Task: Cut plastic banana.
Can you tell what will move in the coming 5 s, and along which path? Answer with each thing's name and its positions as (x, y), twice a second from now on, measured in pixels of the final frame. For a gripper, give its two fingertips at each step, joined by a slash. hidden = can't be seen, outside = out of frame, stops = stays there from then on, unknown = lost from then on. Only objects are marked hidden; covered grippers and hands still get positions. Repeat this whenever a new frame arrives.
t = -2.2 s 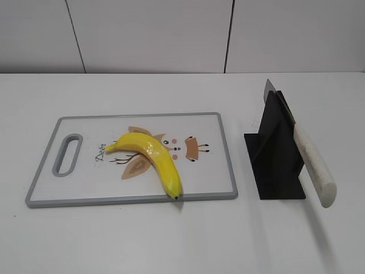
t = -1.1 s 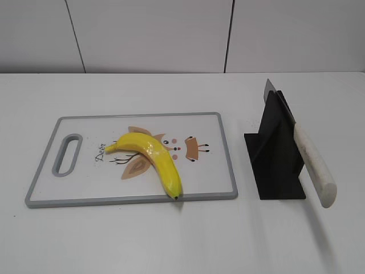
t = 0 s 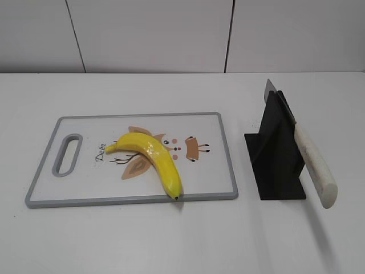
cleaver with white handle: (301, 141) (301, 141) (301, 141) (301, 141) (298, 131) (292, 105) (285, 80) (252, 65) (202, 57) (166, 95) (155, 98)
robot's left gripper: outside outside outside outside outside outside outside outside outside/(9, 64) (82, 54)/(78, 88) (96, 85)/(91, 114)
robot's right gripper: outside (351, 160)/outside (301, 169)/(340, 165) (295, 185)/(314, 185) (298, 182)/(310, 182) (312, 152)/(324, 153) (323, 135)/(333, 132) (301, 95)/(306, 88) (252, 74)/(254, 67) (220, 99)/(218, 92) (214, 102)/(211, 94)

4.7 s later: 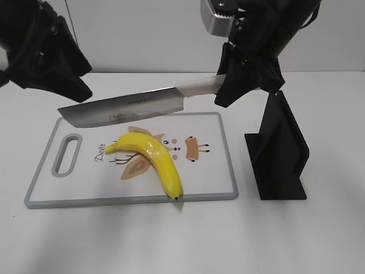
cleaver with white handle: (160, 102) (154, 96) (151, 91) (155, 93) (167, 113) (176, 138) (177, 124) (175, 101) (173, 97) (168, 93) (189, 55)
robot's left gripper: (90, 71)/(84, 103) (98, 83)/(95, 107) (95, 101)/(95, 102) (96, 102)/(96, 103) (118, 122)/(118, 123) (133, 158)/(133, 159) (134, 155)/(134, 155) (120, 111)/(120, 111) (119, 93)/(118, 106) (118, 57)/(120, 91) (32, 17)/(57, 42)
robot's right gripper: (218, 104)/(216, 96) (212, 100)/(210, 93) (205, 95)/(203, 88) (207, 104)/(207, 97) (220, 125)/(221, 118) (224, 153)/(225, 145) (224, 145)/(225, 137) (227, 112)/(229, 102) (225, 105)/(223, 98) (225, 105)/(223, 98) (223, 62)/(227, 57)

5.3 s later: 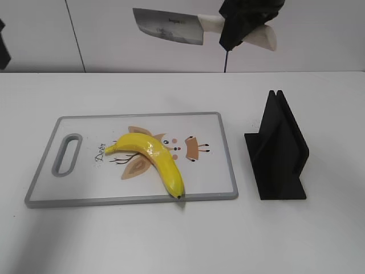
cleaver with white handle: (202, 30) (248, 45) (290, 78) (313, 95) (309, 103) (302, 125) (300, 135) stops
robot's left gripper: outside/(1, 69) outside outside outside stops
robot's right gripper: (225, 45)/(232, 42) (268, 74)/(277, 72) (310, 100)/(322, 100) (317, 117)/(329, 117) (312, 125)/(323, 125) (304, 148)/(315, 148) (291, 155)/(332, 154) (336, 136)/outside outside outside outside

